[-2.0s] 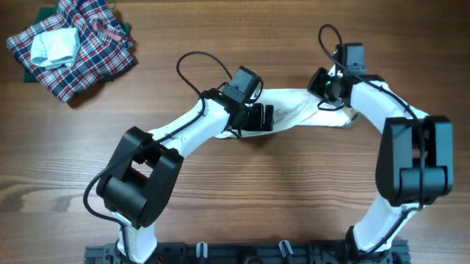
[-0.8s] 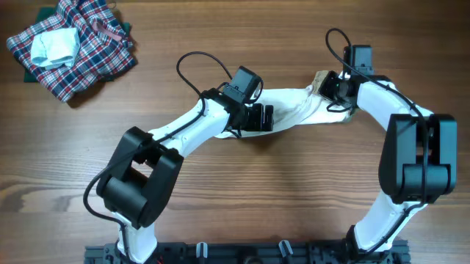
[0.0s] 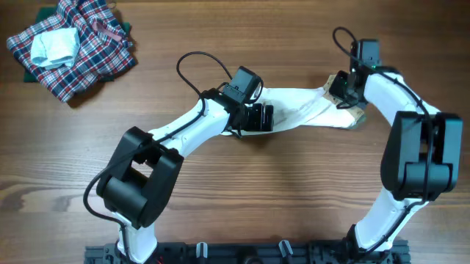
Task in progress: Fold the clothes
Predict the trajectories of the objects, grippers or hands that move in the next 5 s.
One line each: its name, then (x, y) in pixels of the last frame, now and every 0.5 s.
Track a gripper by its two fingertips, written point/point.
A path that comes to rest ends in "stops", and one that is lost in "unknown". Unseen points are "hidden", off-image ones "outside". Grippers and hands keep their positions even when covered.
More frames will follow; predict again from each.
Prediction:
robot's left gripper: (241, 122)/(272, 122) (240, 123)/(272, 123) (240, 123)/(272, 123) (240, 124)/(271, 124) (238, 125)/(270, 125) (206, 117)/(238, 112) (204, 123)/(235, 116) (211, 124)/(240, 118) (218, 121)/(247, 114) (225, 124)/(253, 117) (235, 121)/(251, 117)
robot's right gripper: (342, 93)/(343, 93) (340, 91)/(341, 91) (330, 90)/(331, 91) (317, 86)/(317, 87) (318, 68)/(346, 83) (326, 80)/(357, 95) (326, 83)/(358, 98) stops

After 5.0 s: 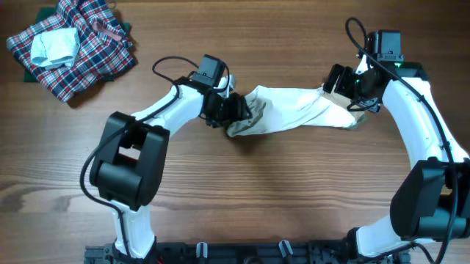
white garment with tan trim: (295, 109) (296, 109) (281, 110) (259, 110) (262, 110) (270, 111) (273, 111) stops
robot's left gripper: (235, 121)/(251, 117) (244, 123)/(244, 123) (223, 123)/(224, 123) (197, 113)/(197, 113) (208, 114)/(208, 113) (241, 118)/(243, 118) (247, 112)/(248, 112) (252, 114)/(264, 115) (236, 115)/(259, 116) (224, 104)/(254, 101) (237, 111)/(265, 109)

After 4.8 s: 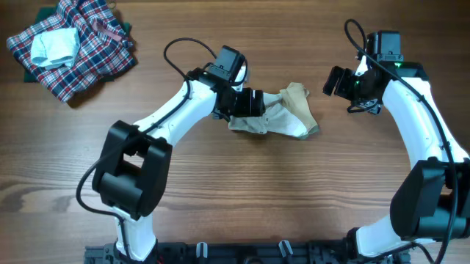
robot's left gripper: (234, 111)/(264, 110) (247, 114)/(262, 113) (259, 108)/(261, 108) (268, 102)/(269, 102) (250, 109)/(278, 106) (234, 104)/(263, 98) (242, 115)/(271, 111) (241, 117)/(269, 113) (254, 114)/(264, 113) (265, 101)/(265, 101) (242, 111)/(264, 106)

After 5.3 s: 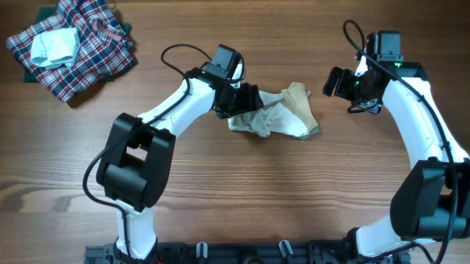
robot's left gripper: (240, 111)/(263, 106) (254, 121)/(277, 117) (262, 119)/(270, 117) (263, 115)/(272, 114) (268, 108)/(273, 107) (266, 100)/(273, 99) (270, 91)/(278, 90) (263, 95)/(284, 92) (271, 99)/(294, 96) (283, 98)/(305, 95) (264, 102)/(287, 97)
robot's right gripper: (326, 88)/(358, 101) (326, 88)/(358, 101) (326, 88)/(358, 101) (325, 91)/(356, 103) (317, 109)/(347, 120) stops

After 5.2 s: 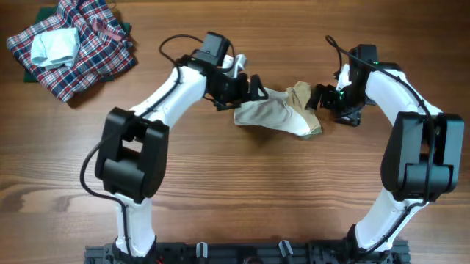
white garment with tan trim: (280, 109) (280, 109) (279, 109) (277, 108) (284, 108) (293, 108) (287, 106) (281, 104) (287, 103) (302, 104) (312, 105)
robot's left gripper: (242, 104)/(267, 97) (221, 109)/(250, 104) (218, 109)/(248, 105) (217, 110)/(247, 105) (219, 111)/(248, 107) (230, 113)/(260, 111) stops
robot's right gripper: (306, 108)/(334, 121) (299, 104)/(324, 114) (284, 108)/(312, 115) (297, 111)/(301, 112) (302, 114)/(303, 114) (328, 115)/(329, 115) (323, 101)/(324, 101) (297, 99)/(297, 99) (307, 102)/(308, 102) (343, 104)/(344, 104) (337, 104)/(337, 104)

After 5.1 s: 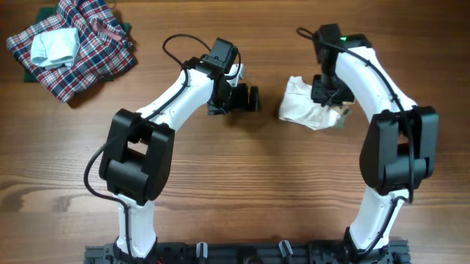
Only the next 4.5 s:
white garment with tan trim: (314, 105) (301, 104) (319, 106) (319, 107) (317, 109) (328, 113) (334, 116) (319, 115) stops
robot's right gripper: (332, 104)/(332, 104) (312, 101)/(313, 101) (359, 108)/(360, 108) (337, 105)/(340, 106) (323, 105)/(323, 106) (376, 113)/(379, 113) (343, 111)/(348, 112) (294, 107)/(322, 110) (287, 101)/(314, 107) (310, 107)/(339, 117)

